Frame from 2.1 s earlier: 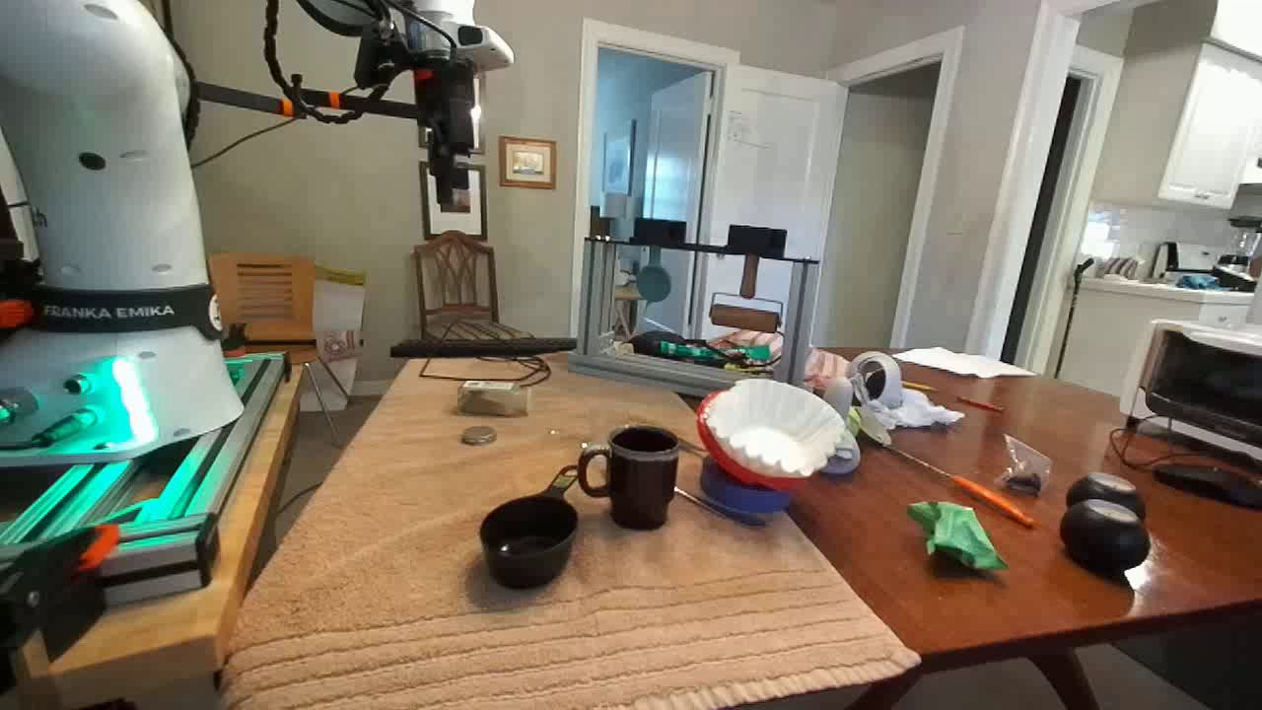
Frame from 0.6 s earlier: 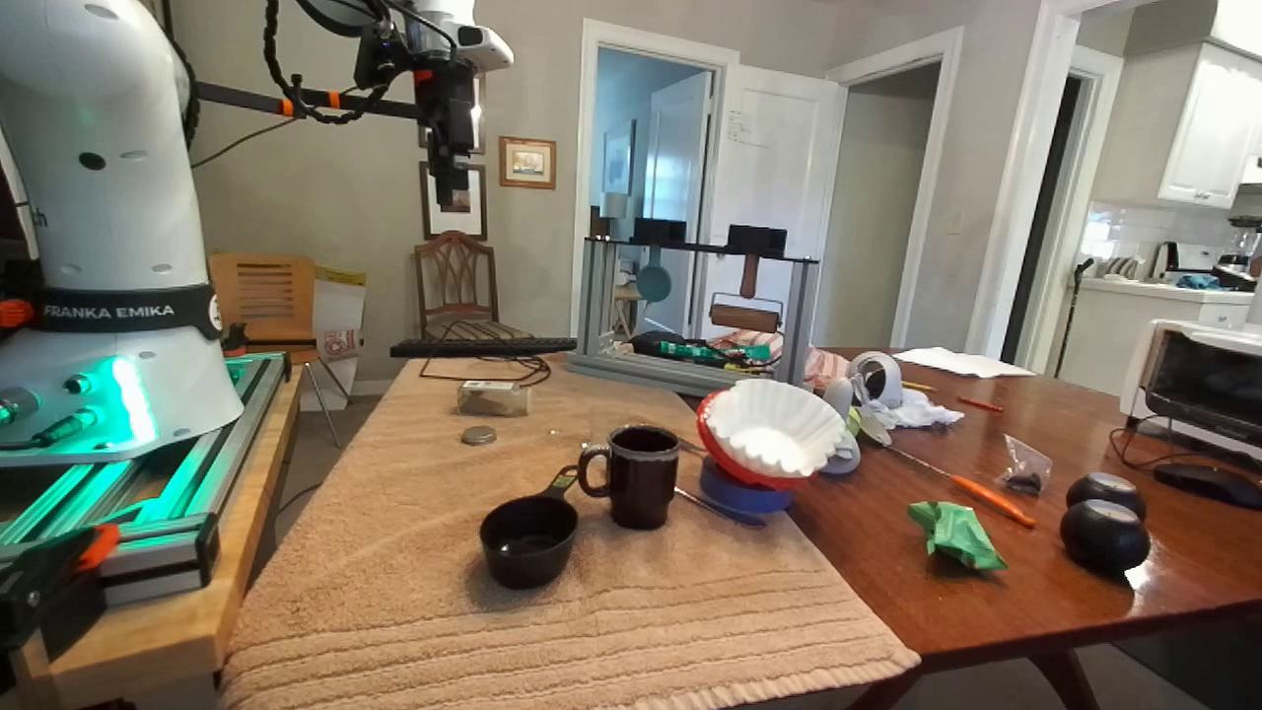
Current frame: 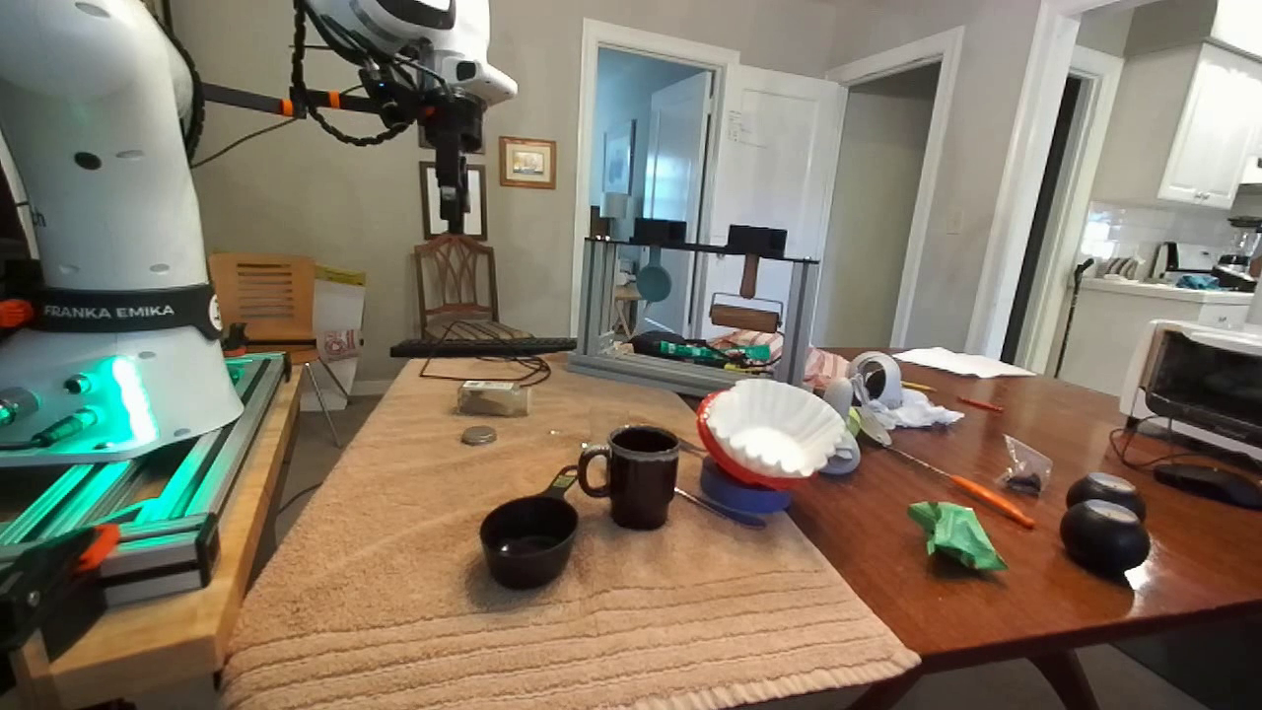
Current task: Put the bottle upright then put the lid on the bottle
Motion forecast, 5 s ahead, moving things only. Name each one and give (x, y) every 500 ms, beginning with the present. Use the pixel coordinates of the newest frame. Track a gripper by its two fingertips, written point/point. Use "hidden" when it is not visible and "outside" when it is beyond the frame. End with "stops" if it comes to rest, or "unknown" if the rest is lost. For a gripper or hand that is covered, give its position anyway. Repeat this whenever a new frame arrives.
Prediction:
small clear spice bottle: (493, 398) (493, 398) (493, 398) (493, 398) (493, 398) (493, 398) (494, 398) (516, 384) (578, 345) (637, 323) (633, 323)
gripper: (452, 221)/(457, 234) (474, 285)/(481, 280) (482, 331)/(486, 315) (489, 368)/(491, 348) (500, 391)/(505, 370) (501, 403)/(510, 384) (506, 405)/(512, 395) (523, 398)/(527, 388) (586, 340)/(587, 331) (640, 317)/(642, 310) (648, 314)/(653, 307)

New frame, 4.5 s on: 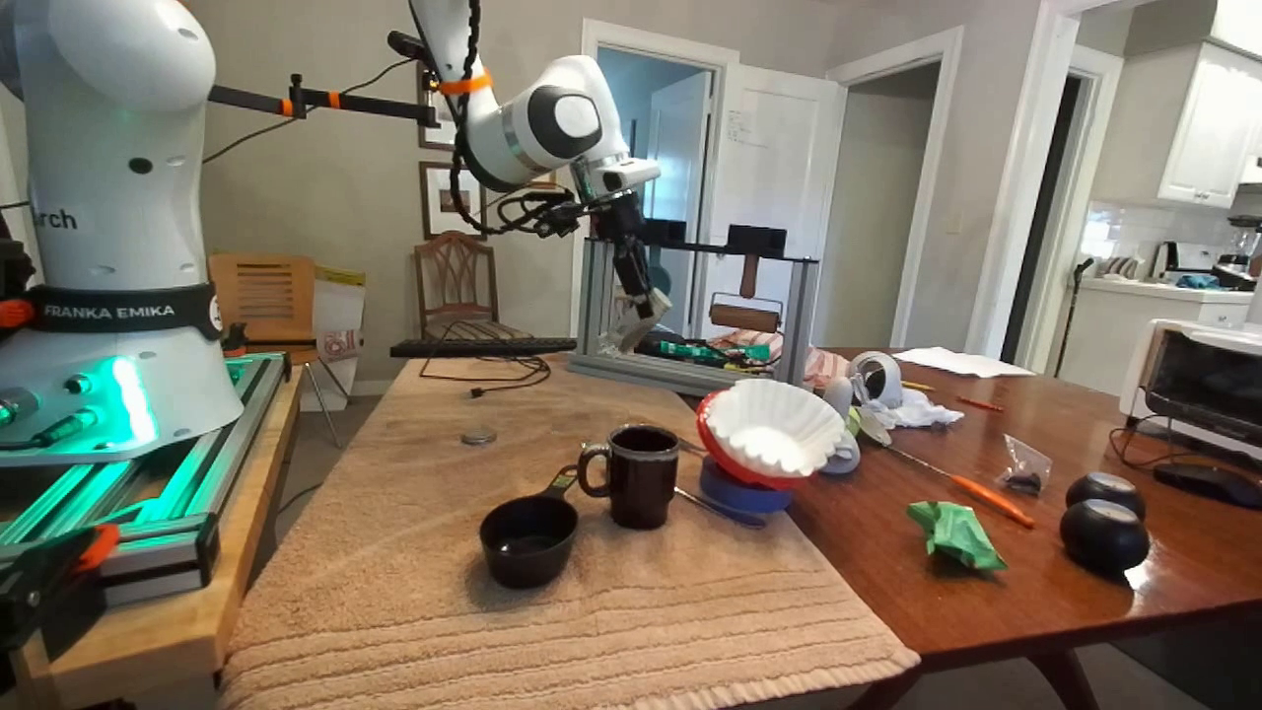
small clear spice bottle: (641, 321) (632, 324) (626, 327) (634, 338) (641, 349) (646, 359) (651, 365) (651, 378) (645, 384) stops
gripper: (645, 316)/(647, 309) (646, 315)/(651, 308) (629, 320)/(634, 314) (639, 327)/(646, 322) (650, 340)/(659, 337) (646, 353)/(655, 348) (650, 355)/(663, 350) (649, 367)/(665, 363) (643, 373)/(661, 369) (636, 378)/(660, 373) (626, 372)/(662, 366)

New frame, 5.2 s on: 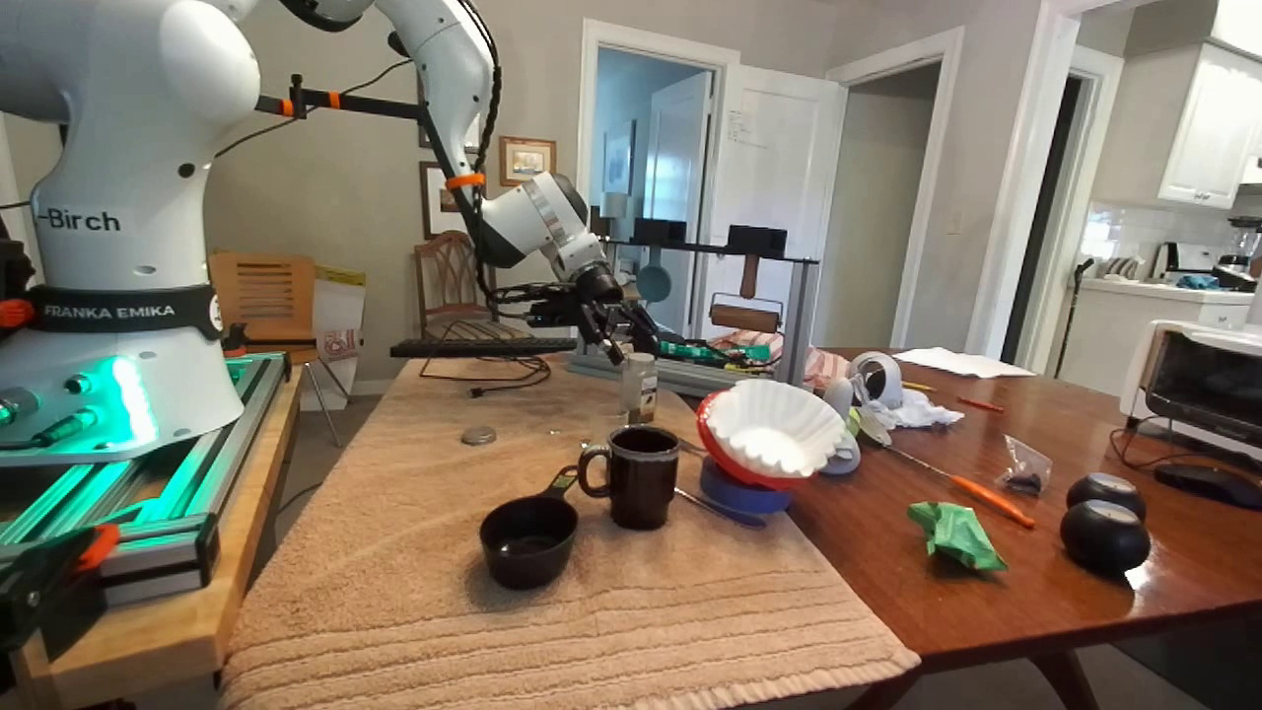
gripper: (622, 360)/(656, 356) (582, 291)/(621, 309) (581, 283)/(600, 306) (584, 293)/(591, 315) (581, 299)/(570, 326) (565, 346)/(546, 365) (555, 356)/(533, 374) (548, 368)/(514, 380) (506, 408)/(464, 401) (475, 414)/(447, 397) (507, 419)/(479, 405)

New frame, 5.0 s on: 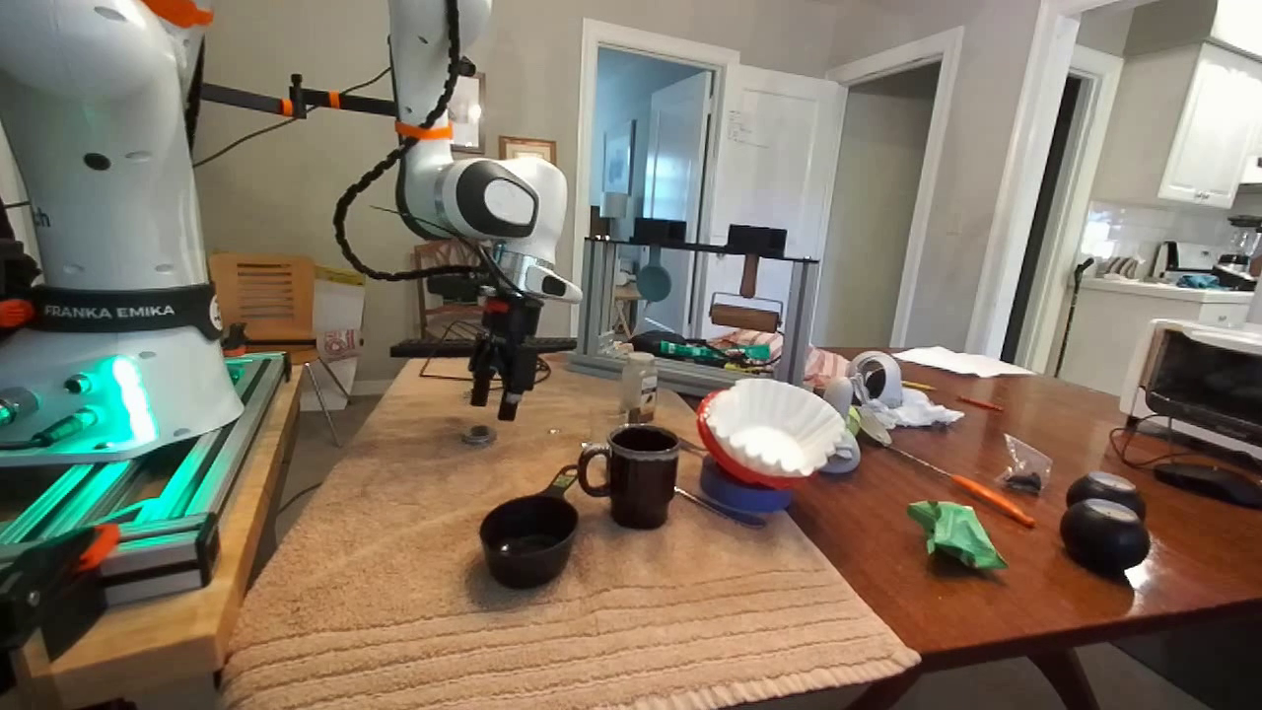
gripper: (507, 419)/(479, 405) (497, 435)/(475, 423) (489, 444)/(473, 434) (487, 443)/(472, 434) (491, 442)/(467, 428) (488, 446)/(465, 428) (488, 444)/(466, 427) (489, 441)/(462, 421) (491, 440)/(466, 422) stops

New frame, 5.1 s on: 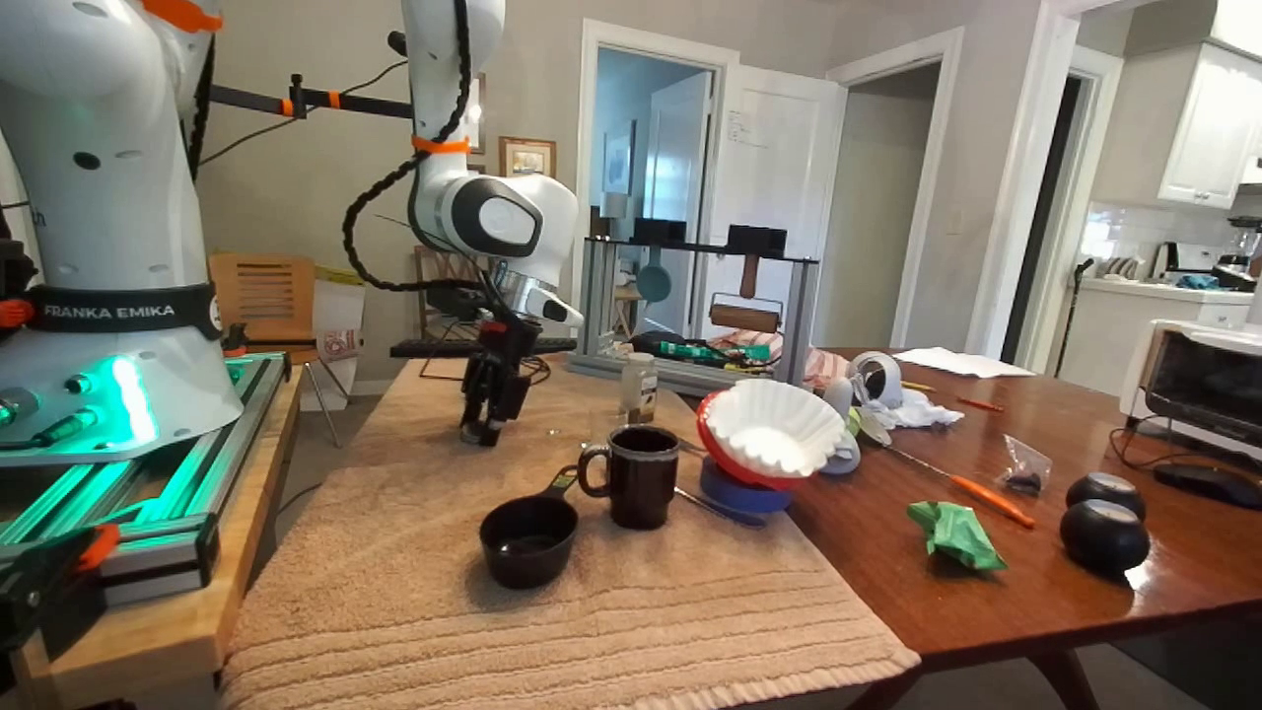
round metal lid: (477, 434) (477, 434) (479, 428) (493, 409) (530, 364) (567, 319) (586, 299) (619, 282) (642, 271) (636, 287) (632, 302)
gripper: (488, 443)/(469, 428) (491, 441)/(466, 423) (486, 443)/(471, 432) (493, 419)/(476, 411) (544, 353)/(522, 357) (595, 304)/(574, 314) (598, 303)/(577, 312) (638, 289)/(615, 295) (663, 273)/(637, 279) (658, 285)/(631, 290) (646, 324)/(621, 325)

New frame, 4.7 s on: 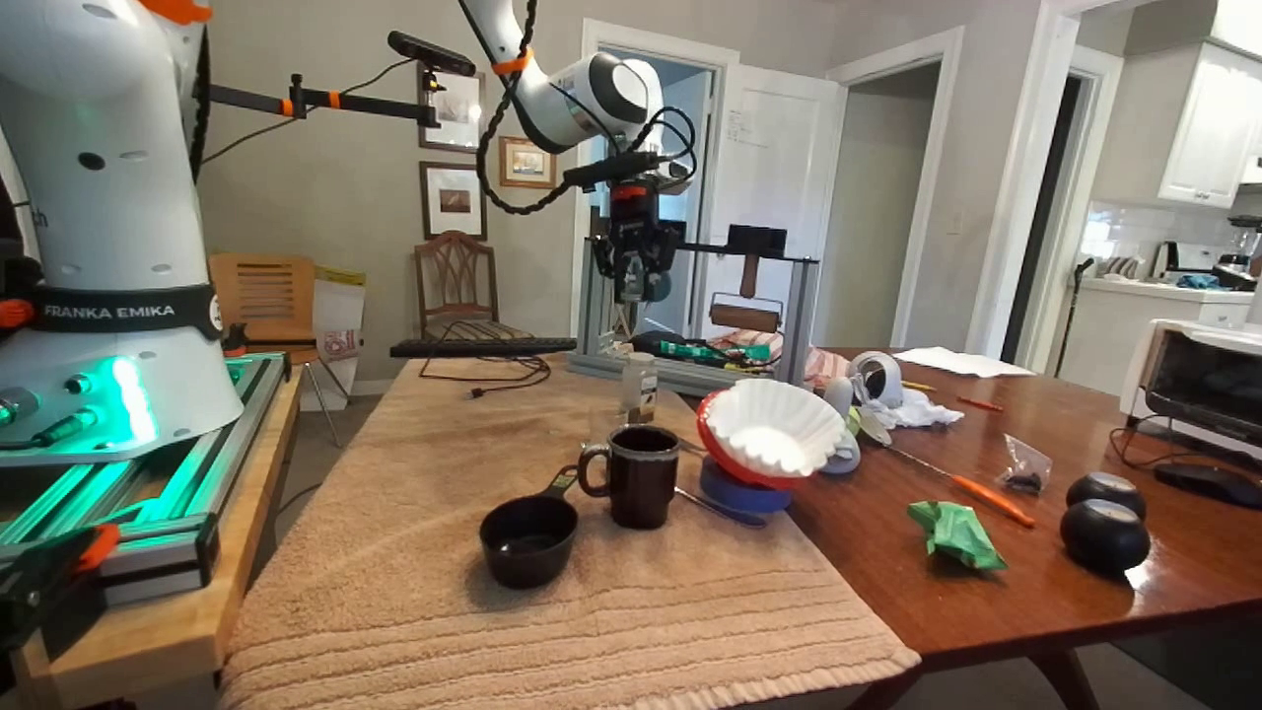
round metal lid: (633, 294) (632, 306) (631, 318) (629, 324) (633, 330) (637, 338) (639, 346) stops
gripper: (650, 299)/(624, 302) (647, 327)/(622, 327) (649, 322)/(623, 325) (646, 327)/(620, 329) (649, 335)/(623, 337) (651, 344)/(626, 344) (653, 350)/(627, 350) (658, 353)/(632, 354) (656, 357)/(631, 357) (656, 359)/(631, 358) (662, 358)/(618, 356)

